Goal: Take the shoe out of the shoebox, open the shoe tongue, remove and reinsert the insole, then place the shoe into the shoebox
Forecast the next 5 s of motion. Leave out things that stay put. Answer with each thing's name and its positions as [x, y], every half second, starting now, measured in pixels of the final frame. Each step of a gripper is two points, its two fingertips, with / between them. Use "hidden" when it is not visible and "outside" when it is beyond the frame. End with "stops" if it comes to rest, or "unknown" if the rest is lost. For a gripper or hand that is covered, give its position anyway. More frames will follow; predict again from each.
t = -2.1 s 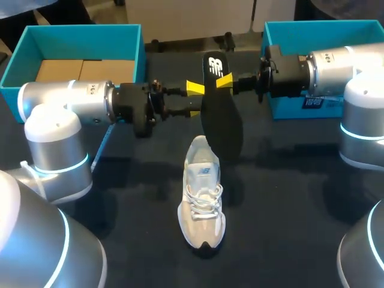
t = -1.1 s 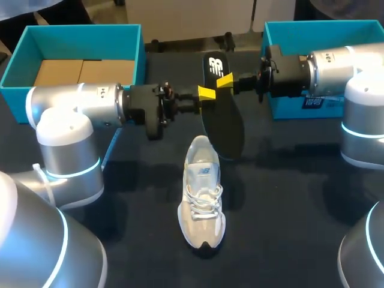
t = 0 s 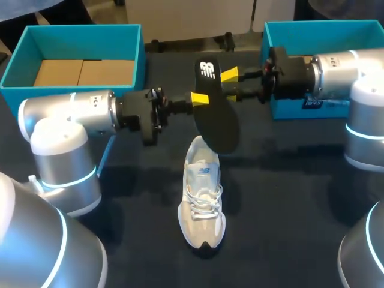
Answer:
black and blue insole: [216, 110] [197, 110] [188, 103] [184, 92] [182, 84] [186, 83] [187, 85] [188, 86] [190, 94] [192, 102] [195, 106]
robot's left gripper: [208, 101]/[208, 102] [188, 98]/[188, 100] [183, 95]/[183, 97] [179, 90]/[179, 92] [178, 90]/[178, 91] [181, 90]/[181, 91] [183, 86]/[183, 87] [183, 86]/[182, 86] [186, 90]/[186, 89] [188, 96]/[188, 94] [191, 97]/[191, 96]
robot's right gripper: [220, 80]/[220, 92] [234, 85]/[233, 106] [235, 85]/[234, 106] [235, 85]/[234, 106] [235, 85]/[234, 106] [235, 85]/[234, 106] [235, 85]/[234, 106] [235, 85]/[234, 106] [235, 88]/[236, 108] [235, 83]/[245, 102] [223, 75]/[245, 89]

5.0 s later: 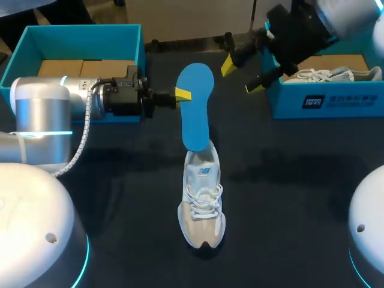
black and blue insole: [195, 106] [195, 107] [196, 107] [196, 107] [196, 107] [196, 107] [196, 107] [196, 107] [195, 106] [194, 97] [190, 86]
robot's left gripper: [191, 97]/[191, 96] [191, 97]/[191, 96] [191, 97]/[191, 96] [191, 97]/[191, 96] [191, 97]/[191, 96] [191, 97]/[191, 96] [191, 97]/[191, 96] [191, 97]/[191, 96] [191, 97]/[191, 96] [189, 94]/[189, 93] [182, 87]/[182, 87]
robot's right gripper: [223, 75]/[245, 89] [202, 73]/[234, 81] [179, 78]/[217, 80] [163, 81]/[204, 80] [160, 79]/[200, 78] [189, 80]/[229, 86] [213, 81]/[249, 93] [222, 89]/[249, 105] [232, 90]/[247, 111] [240, 90]/[241, 113] [242, 91]/[240, 113]

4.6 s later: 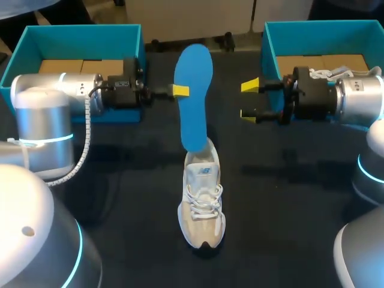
black and blue insole: [193, 95] [189, 84] [184, 74] [184, 74] [184, 73] [185, 75] [185, 79] [185, 88] [186, 97] [185, 95] [193, 95]
robot's left gripper: [189, 91]/[188, 91] [182, 87]/[182, 86] [179, 81]/[179, 81] [180, 83]/[180, 84] [179, 85]/[179, 86] [181, 82]/[181, 84] [179, 82]/[179, 85] [180, 85]/[179, 87] [179, 89]/[178, 91] [177, 84]/[177, 86] [180, 85]/[180, 87]

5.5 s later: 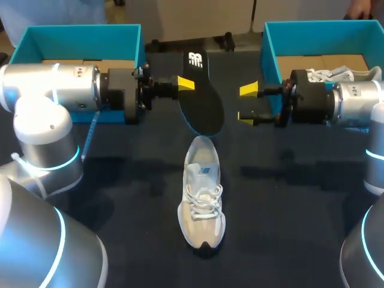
black and blue insole: [200, 96] [205, 98] [207, 101] [210, 100] [210, 101] [210, 101] [209, 101] [209, 101] [209, 101] [210, 102] [213, 100]
robot's left gripper: [193, 87]/[193, 88] [199, 89]/[199, 90] [199, 92]/[199, 93] [204, 91]/[204, 92] [205, 92]/[205, 93] [203, 92]/[203, 93] [203, 93]/[203, 94] [203, 93]/[203, 94] [203, 93]/[203, 94] [203, 93]/[203, 95] [192, 93]/[189, 114]
robot's right gripper: [240, 93]/[238, 115] [232, 95]/[231, 117] [219, 95]/[222, 115] [213, 102]/[215, 116] [211, 104]/[212, 114] [211, 104]/[212, 113] [211, 104]/[212, 113] [211, 104]/[212, 112] [211, 105]/[211, 110] [211, 107]/[211, 108] [215, 106]/[215, 107]

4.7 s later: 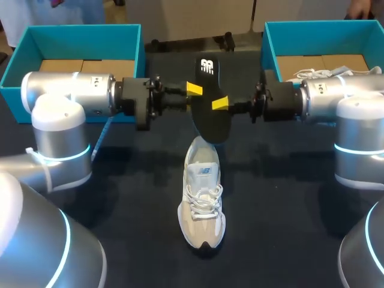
black and blue insole: [211, 103] [214, 99] [214, 97] [216, 95] [219, 94] [222, 93] [219, 97] [216, 96] [210, 99] [204, 104] [200, 107]
robot's left gripper: [202, 92]/[201, 101] [188, 90]/[180, 116] [186, 92]/[176, 118] [182, 93]/[166, 124] [183, 98]/[167, 131] [186, 110]/[173, 143] [181, 120]/[171, 151] [185, 122]/[176, 151] [178, 135]/[174, 163] [180, 140]/[175, 168] [177, 145]/[173, 172]
robot's right gripper: [212, 107]/[212, 108] [216, 103]/[216, 104] [216, 104]/[216, 104] [217, 103]/[217, 103] [221, 103]/[221, 104] [225, 105]/[225, 105] [222, 110]/[222, 110] [216, 110]/[216, 110] [209, 115]/[209, 115] [204, 117]/[205, 117] [202, 121]/[202, 121]

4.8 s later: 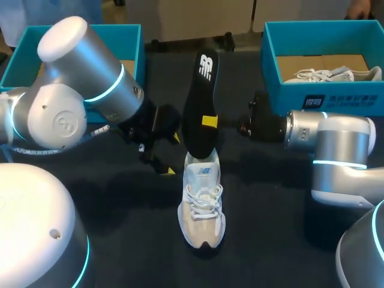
black and blue insole: [200, 106] [199, 108] [199, 109] [198, 113] [198, 117] [198, 119] [199, 120] [200, 124] [201, 130] [201, 139] [200, 145]
robot's left gripper: [176, 145]/[172, 172] [178, 147]/[173, 174] [178, 147]/[174, 173] [178, 149]/[174, 175] [179, 153]/[175, 178] stops
robot's right gripper: [202, 121]/[202, 120] [202, 120]/[202, 120] [200, 124]/[200, 124] [199, 124]/[199, 124] [196, 130]/[196, 130] [197, 132]/[197, 131] [200, 131]/[200, 130] [203, 138]/[203, 138] [203, 141]/[203, 140] [202, 153]/[202, 153] [202, 160]/[202, 160]

